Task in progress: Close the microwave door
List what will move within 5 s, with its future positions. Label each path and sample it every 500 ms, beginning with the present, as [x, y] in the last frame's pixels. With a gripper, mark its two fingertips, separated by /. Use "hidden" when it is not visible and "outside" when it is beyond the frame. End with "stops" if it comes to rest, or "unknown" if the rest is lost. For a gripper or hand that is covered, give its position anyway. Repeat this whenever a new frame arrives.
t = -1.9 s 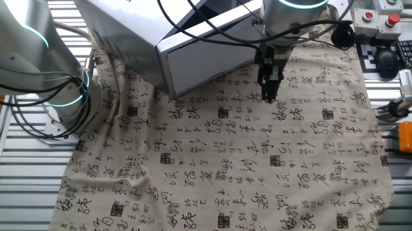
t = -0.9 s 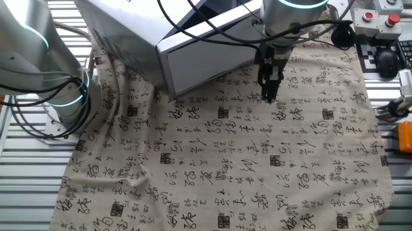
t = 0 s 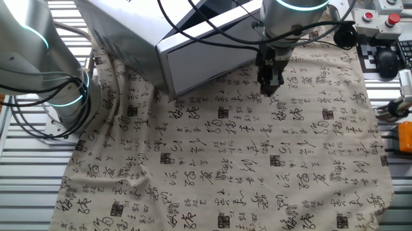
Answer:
gripper: [261, 73]/[264, 93] [262, 82]/[262, 86] [262, 84]/[262, 84] [262, 84]/[262, 84] [262, 83]/[262, 83] [264, 77]/[264, 77] [264, 73]/[264, 73] [264, 73]/[264, 73] [264, 72]/[264, 72] [264, 72]/[264, 72] [266, 55]/[266, 55]

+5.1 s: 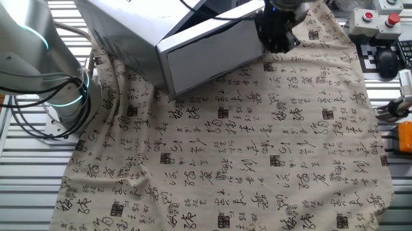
silver microwave door: [222, 45] [222, 45] [222, 45] [222, 45] [222, 45] [219, 42] [217, 39] [215, 37] [214, 36] [212, 36] [210, 34]
gripper: [267, 51]/[267, 51] [269, 46]/[269, 46] [269, 47]/[269, 47] [271, 41]/[271, 41] [272, 21]/[272, 21] [269, 11]/[269, 11] [261, 3]/[261, 3] outside outside outside outside

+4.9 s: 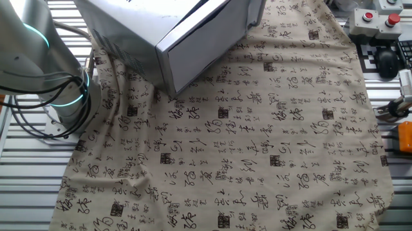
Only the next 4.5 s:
silver microwave door: [210, 35] [208, 33] [206, 33] [204, 32] stops
gripper: outside outside outside outside outside outside [254, 2]/[254, 2] [254, 2]/[254, 2] [261, 24]/[261, 24] [264, 36]/[264, 36]

